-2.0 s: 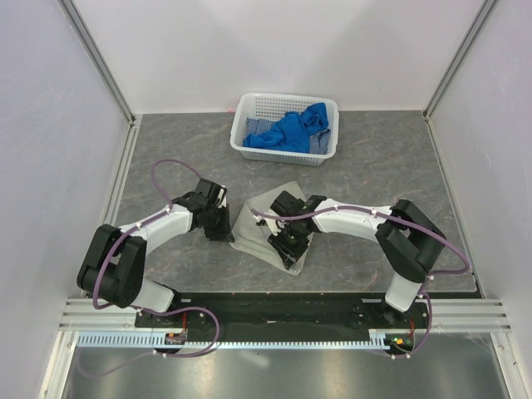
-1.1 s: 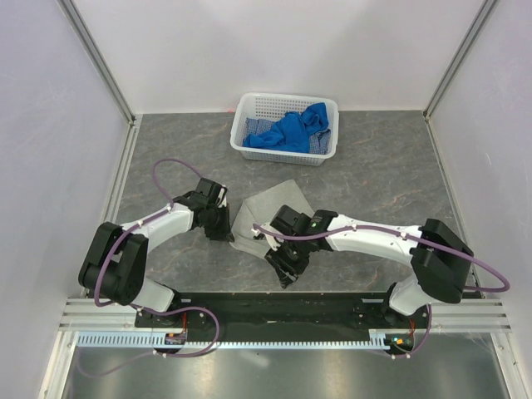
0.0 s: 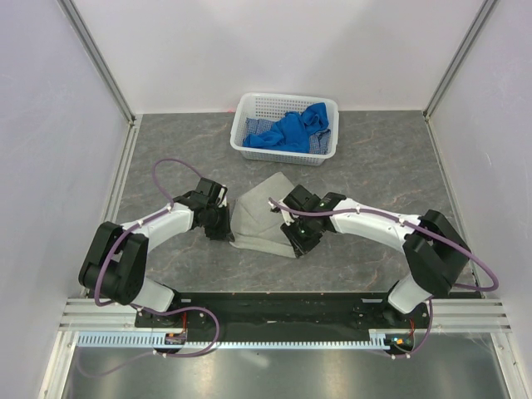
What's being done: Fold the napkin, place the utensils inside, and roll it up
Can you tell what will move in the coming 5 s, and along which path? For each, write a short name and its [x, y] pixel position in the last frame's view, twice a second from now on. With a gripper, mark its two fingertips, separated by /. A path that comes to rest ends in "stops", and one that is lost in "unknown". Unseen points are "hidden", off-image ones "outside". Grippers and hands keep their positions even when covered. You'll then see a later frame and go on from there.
grey cloth napkin: [269, 219] [266, 215] [266, 212] [265, 210] [266, 211] [266, 217] [264, 230] stops
robot's left gripper: [233, 239]/[233, 239] [233, 239]/[233, 239] [233, 239]/[233, 239] [232, 237]/[232, 237] [232, 237]/[232, 237] [223, 231]/[239, 228] [217, 247]/[235, 242] [230, 253]/[233, 252] [234, 253]/[234, 253] stops
robot's right gripper: [297, 255]/[299, 254] [298, 249]/[300, 248] [275, 250]/[286, 234] [260, 252]/[266, 232] [258, 248]/[261, 233] [257, 244]/[258, 240] [257, 257]/[258, 255] [257, 258]/[259, 255] [255, 265]/[262, 243] [262, 266]/[267, 244] [262, 262]/[264, 253]

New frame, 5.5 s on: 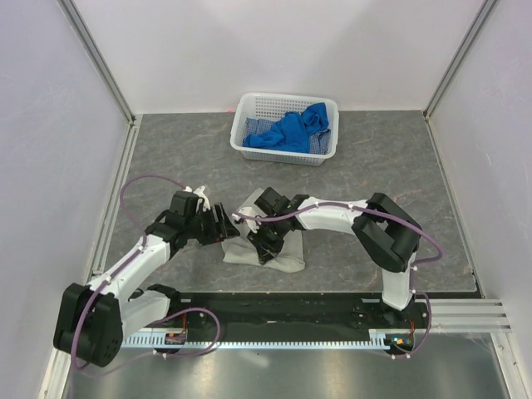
robot's left gripper: [224, 238]/[239, 233] [224, 253]/[238, 248] [229, 261]/[240, 256] [224, 261]/[236, 256] [225, 263]/[233, 259] [232, 260]/[232, 260] stops
robot's right gripper: [261, 263]/[262, 261] [265, 271]/[267, 271] [265, 270]/[267, 270] [265, 270]/[267, 269] [265, 269]/[266, 268] [262, 266]/[267, 264] [279, 254]/[288, 239] [286, 267]/[295, 252] [289, 268]/[293, 262] [285, 259]/[295, 244] [271, 277]/[276, 255]

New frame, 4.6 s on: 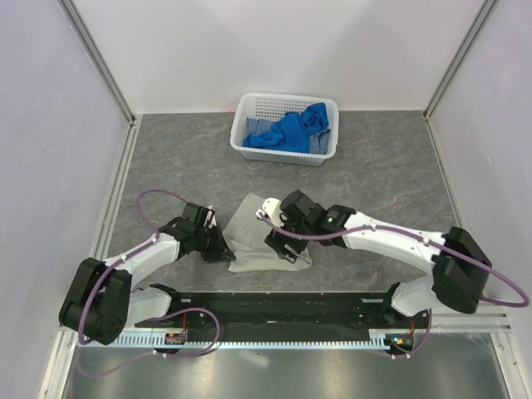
grey cloth napkin: [263, 239] [263, 238] [263, 238] [265, 242] [267, 252] [269, 253] [269, 250] stops
robot's left gripper: [234, 258]/[234, 258] [234, 257]/[234, 257] [234, 257]/[234, 257] [223, 247]/[236, 243] [219, 254]/[234, 249] [231, 260]/[235, 258] [235, 261]/[235, 261] [236, 261]/[236, 261] [236, 260]/[236, 260] [222, 248]/[238, 243] [224, 247]/[239, 242]
robot's right gripper: [279, 257]/[288, 238] [270, 279]/[275, 256] [270, 270]/[271, 261] [266, 269]/[267, 267] [267, 280]/[268, 279] [266, 278]/[268, 278] [263, 267]/[270, 262] [277, 281]/[284, 264] [281, 282]/[283, 274] [279, 278]/[280, 276] [277, 275]/[279, 275]

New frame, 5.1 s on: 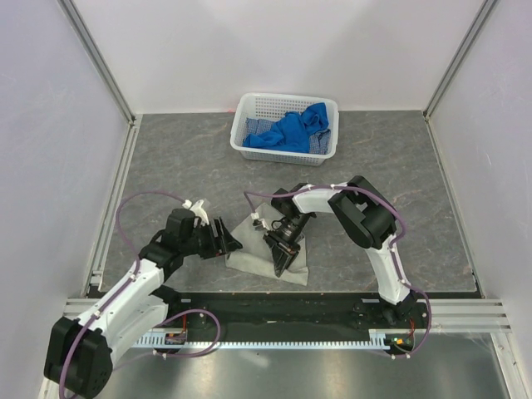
robot's left gripper: [227, 249]/[241, 245] [237, 252]/[238, 252] [232, 256]/[232, 256] [230, 256]/[230, 256] [229, 255]/[229, 255] [229, 254]/[229, 254] [214, 249]/[230, 241] [219, 256]/[234, 248] [234, 258]/[238, 256] stops
robot's right gripper: [277, 275]/[279, 275] [276, 275]/[279, 274] [269, 258]/[277, 251] [252, 266]/[257, 248] [251, 274]/[254, 257] [252, 271]/[254, 257] [253, 266]/[254, 261] [258, 270]/[259, 266] [259, 269]/[261, 267] [265, 264]/[270, 248] [265, 274]/[270, 253]

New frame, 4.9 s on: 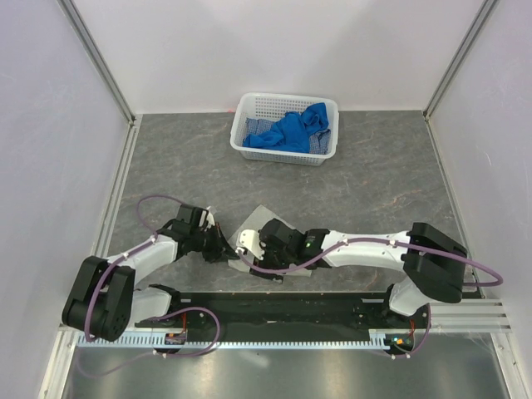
grey cloth napkin: [269, 246] [269, 247] [270, 254] [271, 255] [271, 255] [272, 254] [274, 254] [276, 256] [273, 260] [273, 263] [273, 266]
robot's left gripper: [238, 257]/[238, 257] [235, 259]/[242, 254] [227, 252]/[240, 246] [227, 257]/[241, 252] [224, 257]/[238, 253] [237, 255]/[237, 255] [242, 255]/[242, 255] [243, 255]/[243, 255] [239, 252]/[251, 249] [216, 250]/[236, 244] [214, 249]/[234, 242]
robot's right gripper: [265, 276]/[269, 253] [265, 270]/[267, 263] [265, 278]/[266, 275] [265, 276]/[266, 275] [265, 275]/[266, 274] [262, 272]/[266, 270] [252, 273]/[256, 253] [258, 273]/[261, 259] [257, 269]/[258, 265] [245, 272]/[245, 270] [259, 272]/[260, 271]

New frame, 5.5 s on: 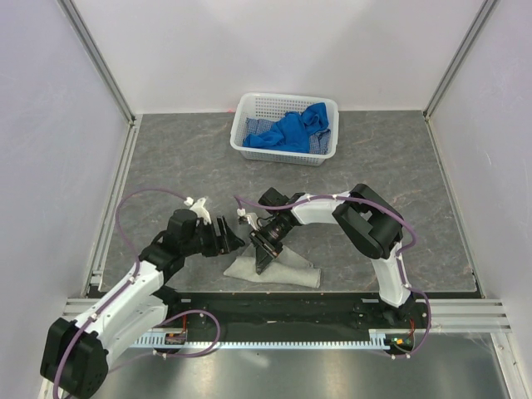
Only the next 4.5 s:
robot's left gripper: [228, 245]/[243, 242] [236, 260]/[247, 257] [245, 261]/[245, 261] [245, 261]/[245, 261] [244, 262]/[244, 262] [243, 261]/[243, 261] [241, 261]/[241, 261] [242, 260]/[242, 260] [242, 260]/[242, 260] [238, 256]/[243, 253]
robot's right gripper: [259, 272]/[260, 271] [259, 273]/[260, 271] [256, 274]/[260, 270] [256, 266]/[263, 261] [252, 249]/[260, 243] [256, 241]/[266, 236] [257, 239]/[267, 233] [259, 263]/[267, 244] [264, 275]/[267, 259] [264, 262]/[265, 256]

